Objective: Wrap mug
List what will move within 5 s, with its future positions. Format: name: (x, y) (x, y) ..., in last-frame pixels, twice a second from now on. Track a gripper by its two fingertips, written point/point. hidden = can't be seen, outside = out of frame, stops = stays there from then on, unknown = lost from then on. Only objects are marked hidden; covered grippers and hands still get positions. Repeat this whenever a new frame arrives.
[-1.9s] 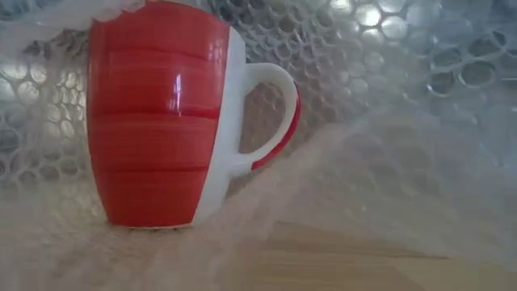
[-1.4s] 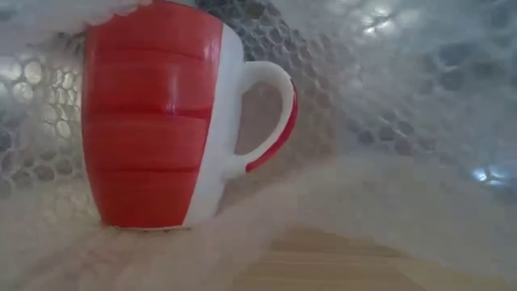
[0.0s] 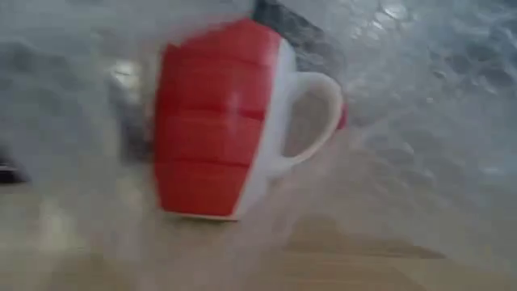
red and white mug: (228, 120) (216, 119) (205, 118) (187, 118) (170, 116) (144, 113) (114, 98) (96, 99) (140, 108) (163, 112) (160, 112)
bubble wrap sheet: (263, 129) (263, 132) (263, 136) (261, 139) (275, 129) (272, 133) (260, 144) stops
right gripper: (230, 69)/(250, 73) (218, 69)/(238, 73) (205, 69)/(226, 73) (188, 69)/(208, 73) (173, 64)/(193, 70) (158, 63)/(175, 74) (137, 50)/(153, 62) outside (158, 53)/(178, 57) stops

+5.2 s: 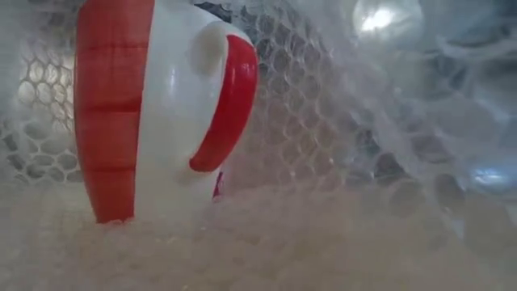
red and white mug: (159, 112) (162, 112) (173, 113) (179, 114) (168, 117) (156, 124) (152, 126) (152, 126) (154, 126) (167, 127) (187, 128)
bubble wrap sheet: (258, 145) (258, 145) (258, 145) (258, 145) (204, 110) (119, 113) (99, 116) (100, 115) (102, 115) (108, 118) (117, 119)
left gripper: outside outside outside outside outside outside outside (89, 55)/(77, 61) (124, 47)/(112, 54) (131, 66)/(119, 73) (131, 71)/(118, 77)
right gripper: (158, 53)/(178, 57) (158, 53)/(178, 57) (168, 55)/(188, 59) (174, 57)/(194, 61) outside (137, 81)/(153, 87) (137, 81)/(153, 87) (137, 81)/(153, 87) (141, 81)/(157, 87) (148, 51)/(167, 56) (162, 30)/(182, 34)

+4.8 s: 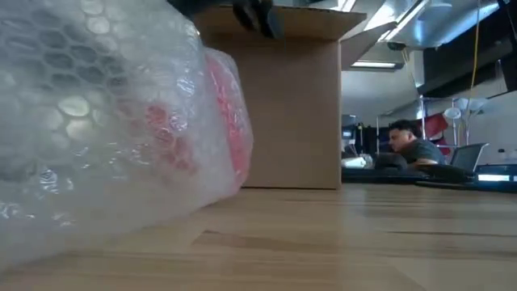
red and white mug: (175, 127) (205, 130) (222, 131) (224, 131) (228, 133) (233, 134) (226, 135) (213, 135) (200, 135) (190, 135) (189, 135)
bubble wrap sheet: (111, 120) (125, 118) (133, 118) (134, 121) (142, 125) (162, 123) (159, 119) (150, 117) (145, 117) stops
left gripper: (129, 82)/(117, 89) (134, 53)/(120, 60) (138, 36)/(123, 43) (139, 34)/(125, 40) (135, 32)/(123, 37) (83, 64)/(73, 69) (78, 85)/(66, 93) (114, 76)/(99, 85) (144, 64)/(129, 73) (154, 49)/(133, 64) (82, 37)/(45, 74)
right gripper: (153, 28)/(174, 32) (174, 33)/(194, 36) (180, 29)/(200, 31) (171, 20)/(191, 19) (190, 43)/(209, 43) (221, 79)/(236, 80) (215, 102)/(230, 102) outside outside outside (185, 72)/(205, 76)

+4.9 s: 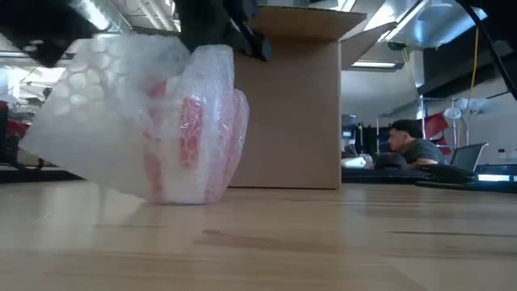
red and white mug: (190, 135) (183, 135) (163, 136) (145, 138) (158, 138) (163, 137) (148, 136) (144, 136) (149, 136) (151, 136) (157, 137)
bubble wrap sheet: (145, 120) (141, 124) (135, 122) (131, 120) (146, 120) (151, 121) (138, 120) (132, 120) (133, 122) (133, 122) (142, 124)
left gripper: (99, 29)/(52, 67) (16, 70)/(18, 103) (46, 69)/(36, 98) (74, 70)/(54, 94) (87, 80)/(65, 98) (88, 50)/(43, 71) (96, 37)/(61, 51) (108, 46)/(90, 54) (110, 49)/(93, 57) (109, 50)/(92, 58) (117, 52)/(101, 60)
right gripper: (190, 65)/(210, 69) (166, 101)/(184, 103) (151, 97)/(168, 101) (138, 90)/(154, 95) (165, 72)/(179, 74) (169, 85)/(185, 87) (152, 91)/(170, 94) (179, 68)/(190, 66) (211, 50)/(221, 47) (230, 41)/(244, 41) (250, 72)/(280, 72)

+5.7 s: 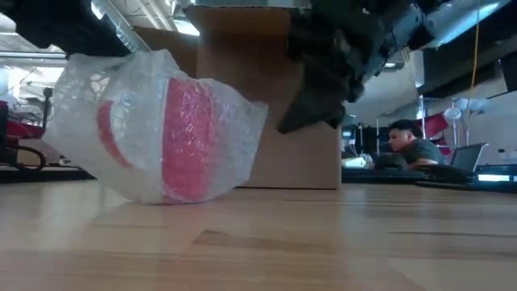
red and white mug: (167, 138) (168, 139) (168, 139) (143, 124) (119, 109) (95, 43) hidden hidden hidden hidden hidden
bubble wrap sheet: (156, 128) (161, 128) (166, 129) (142, 115) (118, 101) (95, 40) hidden hidden (258, 2) hidden hidden
left gripper: (133, 55)/(117, 63) (144, 62)/(127, 69) (155, 69)/(137, 74) (149, 62)/(131, 65) (144, 55)/(124, 56) outside outside outside outside outside outside
right gripper: (278, 131)/(334, 128) (288, 126)/(344, 124) (297, 121)/(354, 120) (316, 131)/(358, 126) (334, 140)/(362, 133) (336, 141)/(361, 133) (328, 144)/(357, 135) (317, 162)/(355, 148) (309, 174)/(358, 157) (310, 169)/(365, 154) (311, 167)/(370, 154)

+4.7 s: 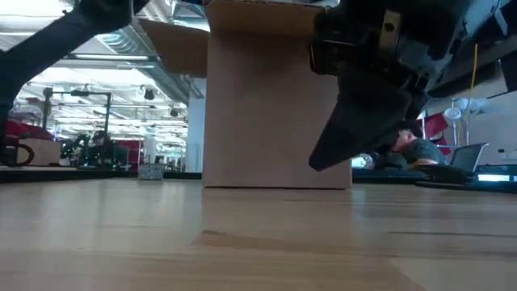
left gripper: outside outside outside outside outside outside outside (150, 34)/(122, 61) (142, 43)/(114, 79) (140, 52)/(108, 88) (140, 61)/(105, 95)
right gripper: (311, 167)/(368, 154) (311, 167)/(372, 154) (311, 167)/(376, 154) (311, 167)/(380, 154) (311, 167)/(380, 154) (311, 167)/(381, 154) (308, 162)/(379, 154) (298, 151)/(373, 154) (294, 146)/(372, 155) (288, 139)/(371, 154) (279, 136)/(368, 154)

